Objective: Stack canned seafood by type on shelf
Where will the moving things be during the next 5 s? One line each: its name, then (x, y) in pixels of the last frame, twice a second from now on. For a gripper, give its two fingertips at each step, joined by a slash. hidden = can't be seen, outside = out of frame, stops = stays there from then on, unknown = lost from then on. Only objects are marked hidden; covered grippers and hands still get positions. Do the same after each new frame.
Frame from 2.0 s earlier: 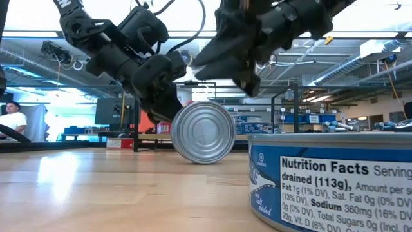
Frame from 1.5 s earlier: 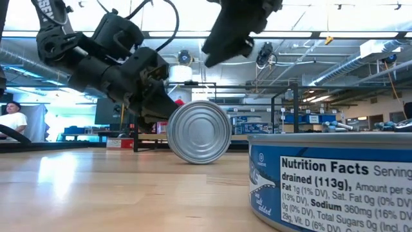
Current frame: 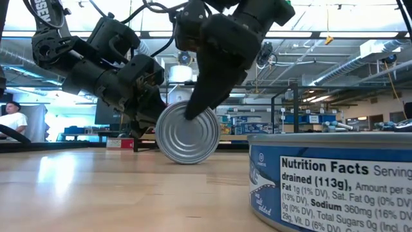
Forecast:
teal seafood can: (188, 132) (196, 115) (204, 98) (212, 85) (217, 93) (218, 104) (218, 109) (217, 109) (217, 110) (217, 115) (217, 117)
robot's left gripper: (183, 126)/(183, 126) (183, 126)/(183, 126) (184, 125)/(184, 125) (187, 120)/(187, 120) stops
robot's right gripper: (189, 120)/(191, 125) (181, 111)/(185, 118) (184, 114)/(186, 117) (212, 76)/(213, 73) (214, 89)/(214, 83) (215, 101)/(215, 95) (219, 109)/(218, 103) (217, 110)/(216, 103) (215, 111)/(216, 103) (214, 111)/(217, 105) (211, 106)/(214, 101)

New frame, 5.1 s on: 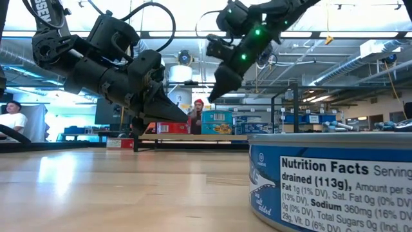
blue tuna can: (335, 184) (335, 184) (335, 184) (335, 184) (335, 184) (335, 184) (335, 184) (335, 183) (336, 183) (306, 170) (269, 158)
robot's left gripper: (187, 120)/(187, 120) (187, 120)/(187, 120) (186, 119)/(186, 118) (178, 113)/(178, 112) (185, 113)/(185, 113) (181, 117)/(181, 117) (180, 124)/(180, 124) (180, 129)/(180, 129) (180, 128)/(180, 128) (180, 127)/(180, 126) (184, 124)/(184, 124)
robot's right gripper: (209, 101)/(212, 97) (188, 64)/(189, 64) (197, 16)/(197, 17) outside (344, 81)/(349, 104) (322, 110)/(328, 130) (309, 99)/(315, 122) (309, 71)/(311, 93) (322, 150)/(322, 162) (301, 152)/(302, 153) (299, 153)/(299, 153)

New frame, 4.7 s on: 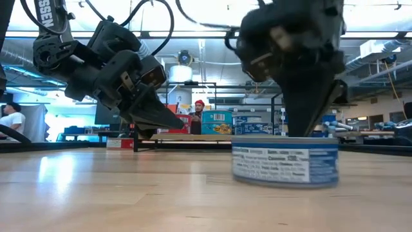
blue tuna can: (285, 162) (257, 156) (262, 155) (262, 155) (262, 155) (259, 153) (253, 150) (246, 146) (215, 153) (205, 156) (204, 156)
robot's left gripper: (182, 126)/(182, 126) (187, 120)/(187, 120) (193, 112)/(193, 112) (215, 125)/(215, 125) (223, 143)/(223, 143) (232, 141)/(233, 141) (246, 146)/(246, 146) (248, 154)/(248, 154) (244, 162)/(244, 162) (240, 155)/(240, 155) (204, 138)/(204, 138)
robot's right gripper: (299, 152)/(300, 152) (279, 143)/(280, 144) (282, 92)/(289, 101) (314, 117)/(314, 118) (309, 115)/(309, 116) (291, 142)/(291, 143) (302, 163)/(302, 164) (286, 157)/(286, 158) (253, 124)/(253, 124) (242, 105)/(242, 106) (229, 130)/(229, 130)

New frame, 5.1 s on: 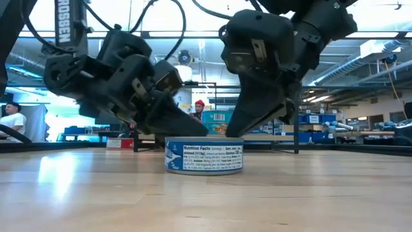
blue tuna can: (204, 156) (227, 155) (236, 154) (236, 154) (236, 154) (239, 155) (232, 148) (226, 141) (219, 135) (212, 131) (212, 131)
robot's left gripper: (205, 132)/(205, 132) (207, 120)/(207, 120) (217, 122)/(217, 122) (243, 119)/(243, 119) (213, 145)/(213, 145) (216, 153)/(216, 153) (224, 146)/(224, 146) (223, 148)/(223, 148) (218, 154)/(218, 154) stops
robot's right gripper: (231, 141)/(232, 141) (245, 141)/(245, 142) (252, 117)/(252, 117) (275, 98)/(275, 99) (256, 89)/(256, 90) (260, 140)/(260, 141) (258, 143)/(258, 143) (247, 139)/(247, 139) (216, 105)/(216, 106) (208, 99)/(209, 100) (207, 95)/(208, 96)

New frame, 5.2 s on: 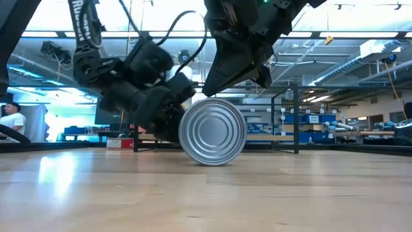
blue tuna can: (212, 131) (197, 131) (176, 131) (177, 131) (186, 132) (194, 132) (186, 132) (178, 132) (179, 133) (186, 138) (198, 149)
robot's left gripper: (213, 149)/(213, 149) (167, 137)/(167, 137) (166, 138)/(166, 138) (166, 140)/(166, 140) (165, 145)/(165, 145) stops
robot's right gripper: (206, 94)/(207, 96) (205, 75)/(208, 81) (199, 54)/(205, 75) (188, 74)/(197, 92) (187, 93)/(196, 106) (198, 102)/(202, 110) (206, 132)/(206, 134) (194, 111)/(200, 118) (190, 109)/(193, 113) (197, 78)/(198, 80) (212, 46)/(213, 47)

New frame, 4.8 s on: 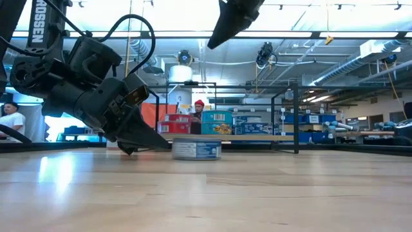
blue tuna can: (197, 149) (198, 149) (200, 149) (204, 150) (208, 150) (213, 151) (217, 152) (220, 153) (219, 151) (215, 137) (213, 125)
robot's left gripper: (167, 146)/(167, 146) (172, 142)/(172, 142) (193, 150)/(193, 150) (193, 154)/(193, 154) (198, 147)/(198, 147) (214, 148)/(214, 148) (211, 154)/(211, 154) (210, 153)/(210, 153) stops
robot's right gripper: (210, 49)/(211, 49) (211, 72)/(214, 75) (208, 145)/(209, 145) (202, 118)/(202, 118) (211, 110)/(212, 111) (215, 141)/(215, 141) (205, 114)/(205, 114) (227, 120)/(227, 121) (225, 148)/(225, 149) (213, 127)/(213, 128) (210, 95)/(210, 95)

